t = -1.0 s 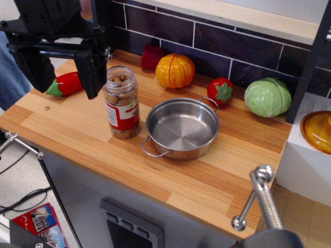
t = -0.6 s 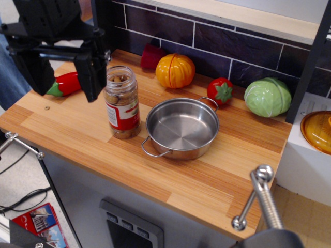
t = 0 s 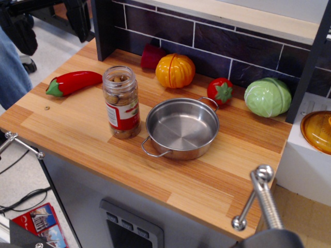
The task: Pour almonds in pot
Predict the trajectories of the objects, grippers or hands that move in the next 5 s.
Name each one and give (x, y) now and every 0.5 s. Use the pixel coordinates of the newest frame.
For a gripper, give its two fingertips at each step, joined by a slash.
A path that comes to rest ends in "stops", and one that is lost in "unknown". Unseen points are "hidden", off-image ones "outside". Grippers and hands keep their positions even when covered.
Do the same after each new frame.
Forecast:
almond jar with red label: (122, 103) (122, 103) (122, 103) (122, 103) (124, 103) (130, 105) (135, 108) (136, 104) (124, 73) (163, 67) (171, 77)
steel pot: (182, 129) (182, 129) (182, 129) (182, 129) (182, 129) (184, 129) (188, 130) (191, 130) stops
black robot gripper: (29, 54)/(84, 41) (26, 48)/(74, 29) (33, 53)/(72, 36) (66, 73)/(102, 57) (95, 94)/(130, 76) (110, 109)/(146, 89) (118, 117)/(154, 99) (120, 115)/(153, 97) (111, 87)/(140, 67) (153, 83)/(174, 62) (160, 93)/(178, 71)

